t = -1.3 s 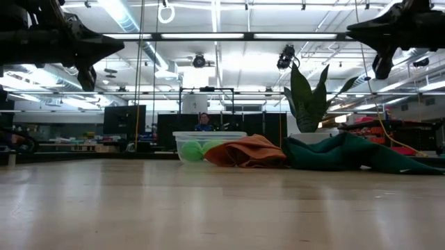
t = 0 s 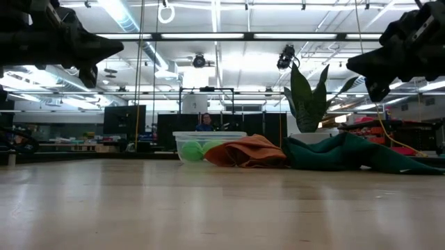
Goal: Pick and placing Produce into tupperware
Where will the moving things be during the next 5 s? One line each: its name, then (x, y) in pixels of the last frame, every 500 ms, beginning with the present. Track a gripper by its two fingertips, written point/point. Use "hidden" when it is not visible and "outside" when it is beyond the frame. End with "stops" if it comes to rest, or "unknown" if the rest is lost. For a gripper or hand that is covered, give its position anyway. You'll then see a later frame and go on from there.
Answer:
robot's left gripper: (123, 48)/(122, 47) (122, 53)/(122, 53) (122, 69)/(120, 67) stops

